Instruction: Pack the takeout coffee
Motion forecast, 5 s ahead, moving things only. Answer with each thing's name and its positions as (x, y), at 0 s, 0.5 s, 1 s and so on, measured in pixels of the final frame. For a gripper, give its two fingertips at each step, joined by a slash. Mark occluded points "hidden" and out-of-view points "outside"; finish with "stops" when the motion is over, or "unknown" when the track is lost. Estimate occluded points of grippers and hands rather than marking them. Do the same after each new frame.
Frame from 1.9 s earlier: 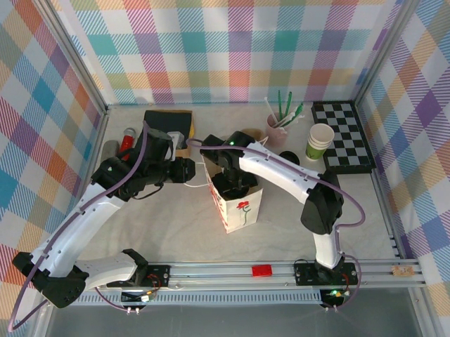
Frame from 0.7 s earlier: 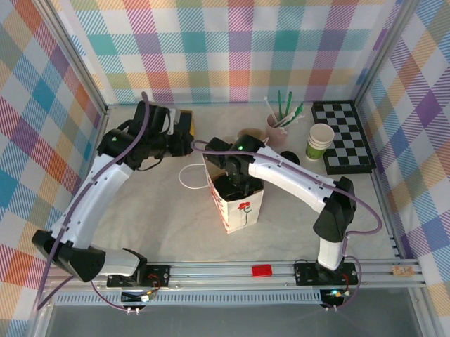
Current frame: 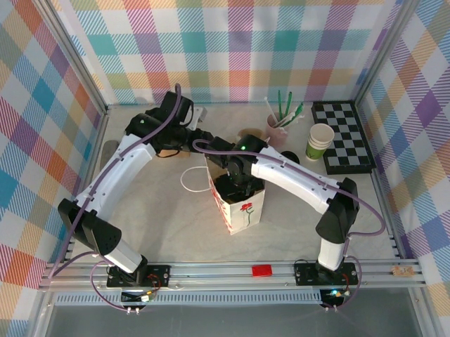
robot's left gripper: (199, 143)/(211, 145) (196, 142)/(208, 144) (201, 143)/(213, 145) (204, 147)/(212, 148) (206, 148)/(211, 149) stops
robot's right gripper: (227, 196)/(250, 189) (228, 198)/(250, 190) (228, 196)/(251, 189) (229, 196)/(251, 189) (230, 198)/(253, 190) (230, 199)/(253, 192) (232, 201)/(255, 194) (232, 203)/(254, 196) (231, 204)/(253, 198) stops

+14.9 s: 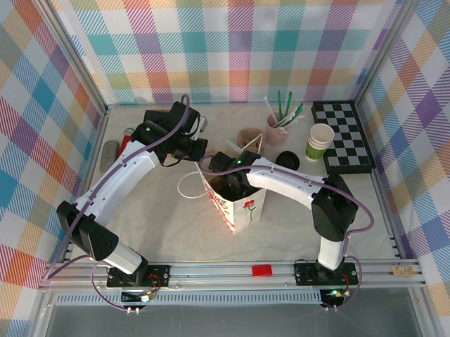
robot's left gripper: (201, 152)/(201, 152) (200, 152)/(201, 152) (201, 152)/(201, 152) (200, 152)/(201, 152) (200, 152)/(201, 152) (200, 152)/(201, 152) (199, 149)/(202, 150) (195, 141)/(201, 142) (193, 140)/(201, 142) (190, 140)/(199, 141) (189, 141)/(200, 143)

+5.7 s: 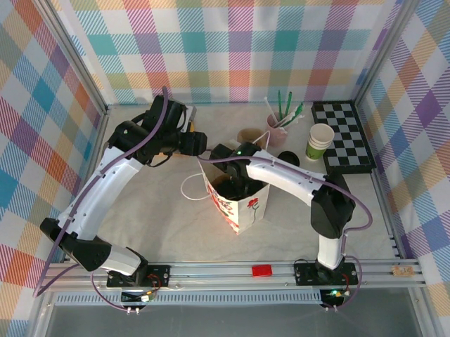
robot's left gripper: (184, 140)/(202, 143) (183, 139)/(202, 142) (178, 137)/(198, 140) (174, 136)/(195, 139) (169, 133)/(191, 136) (158, 130)/(181, 131) (148, 130)/(173, 127) (164, 167)/(187, 159) (189, 174)/(209, 170) (199, 168)/(205, 167) (193, 157)/(195, 157)
robot's right gripper: (228, 202)/(254, 196) (228, 200)/(255, 192) (227, 195)/(254, 187) (223, 183)/(252, 175) (221, 172)/(251, 163) (238, 162)/(269, 152) (278, 134)/(312, 133) (266, 134)/(292, 135) (242, 144)/(260, 143) (241, 149)/(250, 148) (245, 152)/(248, 152)

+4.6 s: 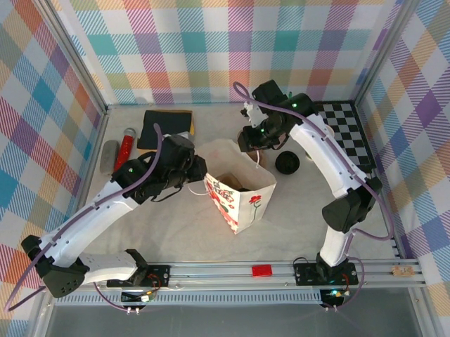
white paper bag with rose print: (236, 184) (234, 184) (226, 185) (225, 188) stops
coffee cup with black lid: (242, 201) hidden (229, 206) (228, 209) stops
brown pulp cup carrier: (235, 192) (231, 193) (228, 195) stops
robot's left gripper: (198, 166)/(202, 165) (193, 156)/(195, 156) (190, 154)/(193, 154) (180, 148)/(199, 144) (162, 142)/(184, 139) (144, 167)/(167, 161) (142, 177)/(161, 166) (146, 181)/(164, 170) (148, 186)/(165, 175) stops
robot's right gripper: (242, 149)/(249, 148) (246, 153)/(248, 152) (246, 158)/(252, 157) (237, 151)/(259, 148) (242, 132)/(270, 128) (271, 126)/(301, 125) (279, 129)/(307, 130) (275, 135)/(302, 138) (271, 137)/(295, 141) (269, 137)/(290, 141) (268, 134)/(288, 138)

